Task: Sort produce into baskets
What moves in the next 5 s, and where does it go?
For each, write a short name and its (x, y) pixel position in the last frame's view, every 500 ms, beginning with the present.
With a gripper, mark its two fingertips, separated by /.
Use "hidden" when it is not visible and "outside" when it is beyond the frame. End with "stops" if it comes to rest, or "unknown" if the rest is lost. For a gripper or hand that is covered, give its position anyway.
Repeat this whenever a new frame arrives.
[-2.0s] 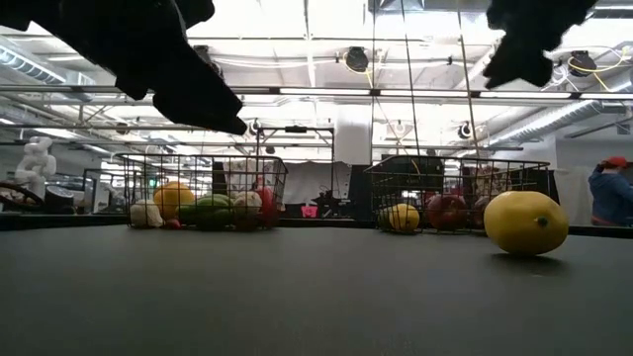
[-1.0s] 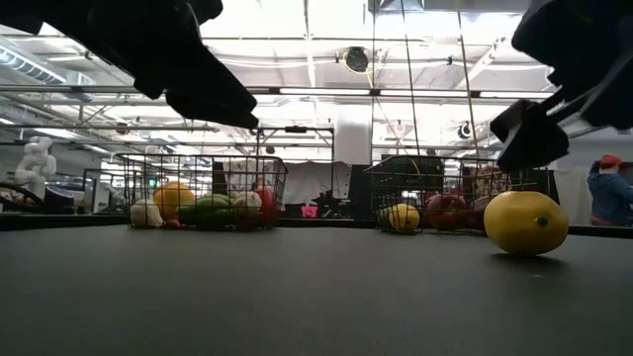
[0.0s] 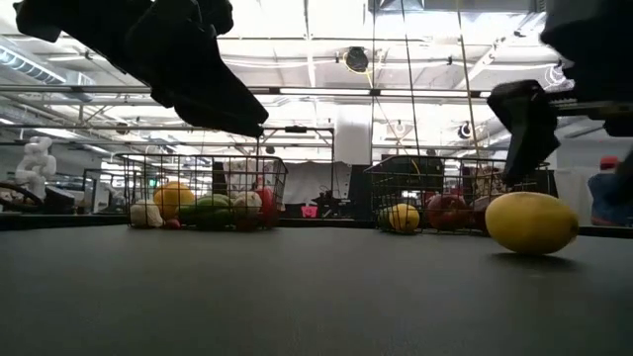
yellow lemon: (532, 223) (520, 222) (523, 222) (526, 222) (503, 187) (464, 129) (424, 70) (405, 86) (400, 152) (395, 218) (395, 218)
left gripper: (261, 133)/(266, 117) (252, 137)/(255, 118) (252, 140)/(255, 121) (251, 140)/(255, 122) (251, 140)/(255, 122) (251, 140)/(255, 122) (251, 140)/(255, 122) (251, 140)/(254, 121) stops
right gripper: (506, 183)/(607, 198) (510, 196)/(536, 196) (503, 194)/(518, 196) (510, 199)/(517, 205) (496, 173)/(499, 182) (462, 124)/(461, 135) (429, 74)/(422, 87) (421, 67)/(419, 79) (431, 87)/(439, 96) (441, 108)/(459, 114) (496, 138)/(498, 143)

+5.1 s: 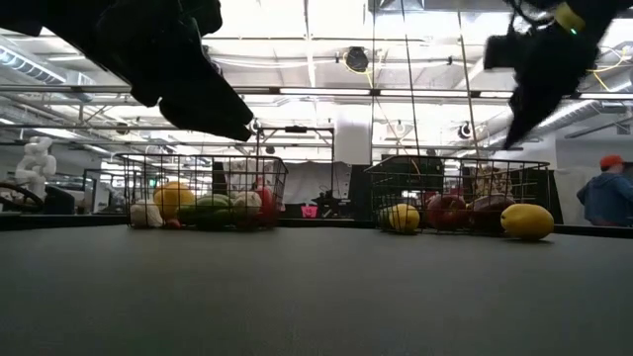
yellow lemon: (527, 222) (527, 222) (531, 222) (532, 222) (533, 222) (535, 222) (539, 222) (530, 217) (461, 148) (429, 137) (441, 187)
left gripper: (249, 137)/(251, 118) (252, 143)/(257, 128) (250, 146)/(253, 133) (251, 144)/(254, 133) (252, 145)/(255, 133) (253, 145)/(256, 133) (253, 145)/(256, 133) (253, 145)/(256, 133) (266, 130)/(273, 116) (278, 120)/(290, 108) (283, 120)/(298, 114)
right gripper: (506, 144)/(505, 149) (517, 197)/(521, 205) (519, 222)/(521, 228) (516, 197)/(517, 200) (522, 213)/(525, 218) (527, 230)/(531, 237) (529, 230)/(530, 237) (520, 222)/(520, 228) (455, 152)/(451, 158) (425, 123)/(419, 129) (435, 142)/(430, 148)

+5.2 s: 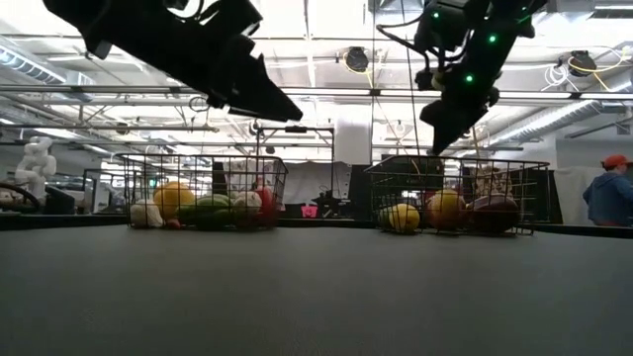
left gripper: (286, 121)/(301, 117) (267, 130)/(280, 122) (243, 151)/(249, 144) (210, 162)/(213, 158) (173, 164)/(180, 160) (145, 180)/(166, 171) (124, 194)/(156, 178) (142, 192)/(164, 179) (165, 168)/(170, 164) (124, 152)/(164, 132) (109, 147)/(159, 119)
right gripper: (439, 149)/(435, 155) (424, 151)/(420, 156) (422, 165)/(418, 169) (420, 168)/(418, 172) (414, 159)/(411, 161) (406, 143)/(403, 143) (401, 131)/(397, 128) (400, 130)/(395, 127) (410, 133)/(419, 135) (448, 132)/(471, 158) (476, 139)/(493, 172)

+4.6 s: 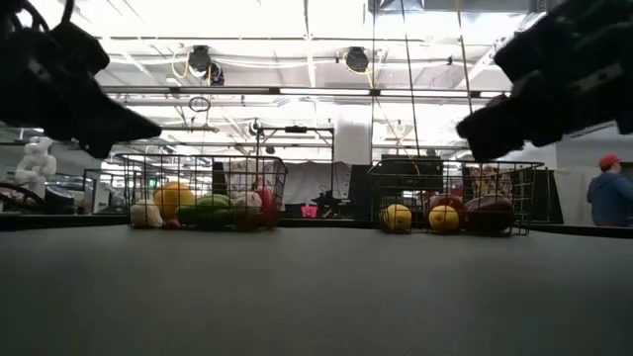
left gripper: (101, 157)/(160, 131) (111, 144)/(159, 116) (124, 129)/(163, 91) (129, 125)/(167, 88) (125, 125)/(163, 92) (118, 125)/(157, 94) (115, 116)/(153, 82) (118, 115)/(156, 79) (121, 117)/(158, 81) (123, 119)/(159, 83) (126, 121)/(161, 86)
right gripper: (458, 129)/(479, 161) (480, 142)/(497, 175) (493, 120)/(508, 159) (507, 108)/(518, 150) (519, 105)/(528, 143) (523, 99)/(531, 135) stops

